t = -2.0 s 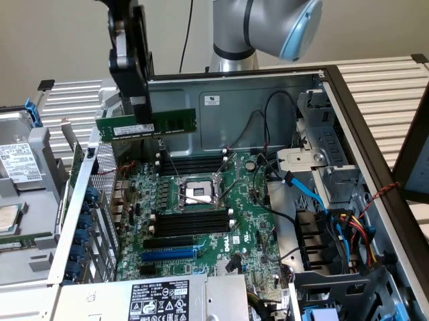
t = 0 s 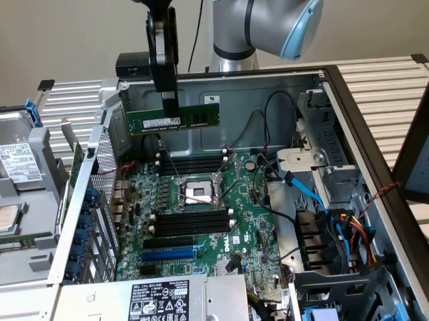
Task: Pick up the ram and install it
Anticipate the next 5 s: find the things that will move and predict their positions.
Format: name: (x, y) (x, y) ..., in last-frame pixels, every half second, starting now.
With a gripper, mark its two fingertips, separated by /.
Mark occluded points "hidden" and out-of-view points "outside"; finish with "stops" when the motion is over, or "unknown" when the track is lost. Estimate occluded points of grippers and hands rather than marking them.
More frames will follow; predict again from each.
green RAM stick: (174, 119) (174, 119) (174, 119) (174, 118) (174, 118) (174, 120) (176, 123) (179, 126) (182, 130) (185, 137) (188, 144)
black two-finger gripper: (172, 117)/(172, 114) (172, 117)/(172, 114) (172, 117)/(172, 113) (172, 116)/(172, 113) (172, 116)/(172, 113) (172, 118)/(173, 115) (173, 121)/(174, 118) (176, 125)/(177, 121) (179, 128)/(180, 125) (183, 136)/(183, 132) (186, 143)/(186, 139)

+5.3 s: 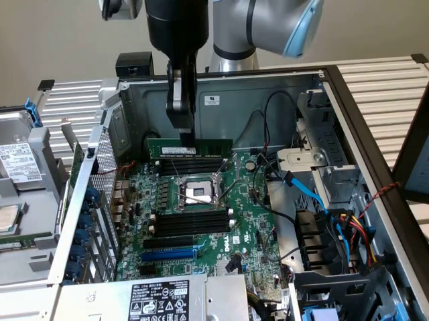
green RAM stick: (190, 148) (190, 156) (190, 164) (189, 169) (186, 174) (184, 179) (184, 184) (185, 189) (186, 193) (188, 200) (190, 209)
black two-finger gripper: (188, 147)/(188, 144) (188, 155)/(188, 152) (188, 163)/(188, 160) (186, 169)/(186, 165) (184, 174)/(184, 170) (182, 179)/(182, 176) (181, 184)/(181, 180) (183, 188)/(183, 185) (184, 193)/(184, 189) (186, 199)/(186, 196) (188, 208)/(188, 205)

